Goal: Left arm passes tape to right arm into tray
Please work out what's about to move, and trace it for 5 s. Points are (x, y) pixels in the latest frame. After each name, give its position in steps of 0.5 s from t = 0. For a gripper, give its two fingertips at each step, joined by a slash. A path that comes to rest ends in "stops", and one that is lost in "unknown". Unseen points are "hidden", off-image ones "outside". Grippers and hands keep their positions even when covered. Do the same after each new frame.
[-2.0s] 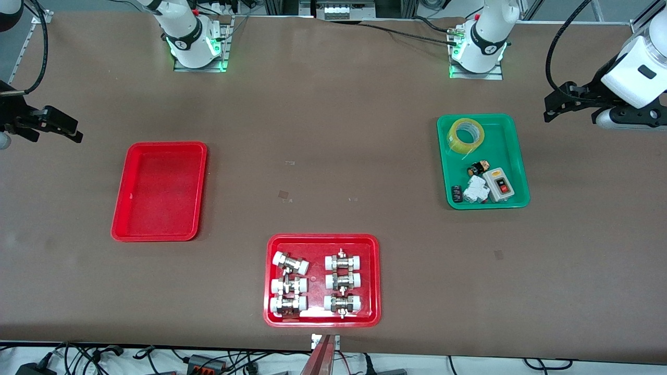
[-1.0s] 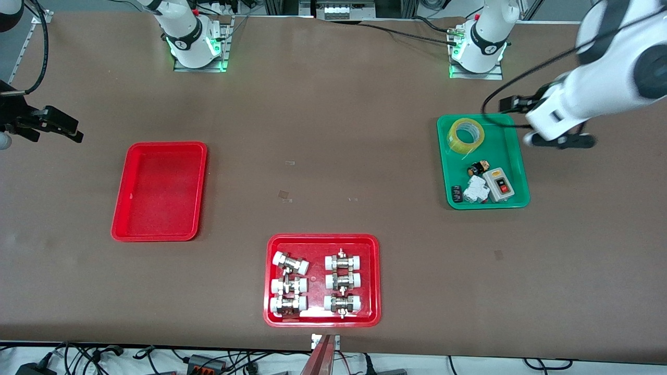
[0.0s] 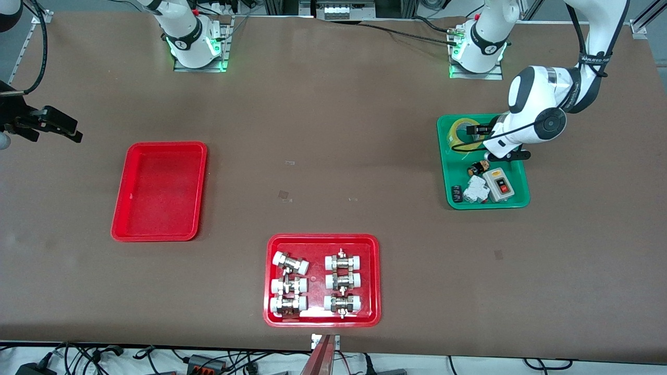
yellow tape roll: (466, 135) (466, 135) (466, 135) (467, 134) (451, 125) (387, 93) (333, 98) (321, 119) stops
robot's left gripper: (471, 131)/(497, 129) (475, 132)/(492, 130) (476, 131)/(484, 130) (476, 129)/(481, 129) (487, 127)/(493, 127) (406, 87)/(412, 90) (352, 94)/(359, 95) (337, 113)/(343, 113) stops
robot's right gripper: (38, 138)/(78, 139) (38, 138)/(78, 139) (37, 138)/(77, 139) (37, 138)/(77, 139) (36, 138)/(76, 139) (58, 139)/(94, 139) (132, 141)/(160, 134) (216, 126)/(240, 106) (271, 129)/(298, 110) (281, 130)/(309, 111) (291, 133)/(319, 114)

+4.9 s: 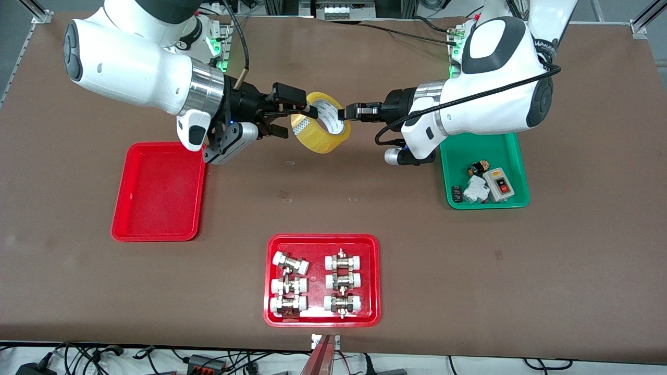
yellow tape roll: (321, 122) (321, 122) (321, 122) (320, 125) (292, 153) (209, 183) (165, 194) (164, 190) (163, 186) (158, 186) (158, 189)
robot's left gripper: (338, 115)/(344, 116) (338, 115)/(344, 116) (338, 116)/(344, 116) (337, 116)/(352, 117) (397, 128)/(428, 132) (473, 139)/(509, 153) (556, 119)/(599, 127) (554, 102)/(598, 108) (558, 105)/(603, 109) stops
robot's right gripper: (288, 134)/(317, 115) (297, 132)/(321, 115) (303, 130)/(319, 119) (303, 132)/(319, 121) (282, 155)/(297, 147) (177, 197)/(184, 199) (146, 196)/(149, 197) (154, 191)/(157, 190) (154, 189)/(156, 188) (150, 192)/(159, 188) (108, 197)/(130, 190)

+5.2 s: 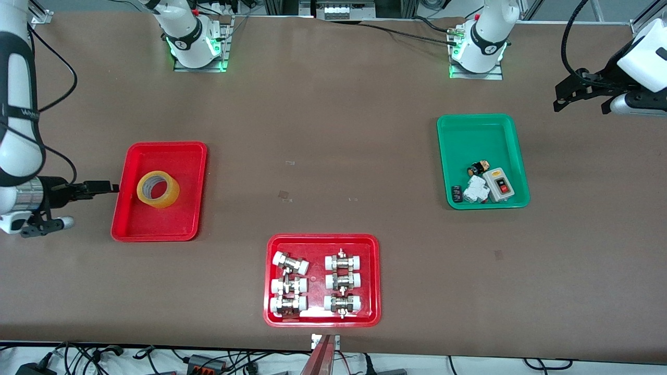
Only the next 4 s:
robot's left gripper: (556, 108)/(600, 110) (555, 108)/(600, 110) (552, 108)/(597, 110) (552, 108)/(597, 110) (555, 107)/(599, 110) (565, 110)/(609, 110) (574, 111)/(618, 112) stops
robot's right gripper: (92, 195)/(117, 189) (67, 171)/(104, 172) (43, 178)/(84, 181) (6, 188)/(52, 191) (20, 166)/(63, 168) (33, 143)/(74, 145) (32, 134)/(74, 135) stops

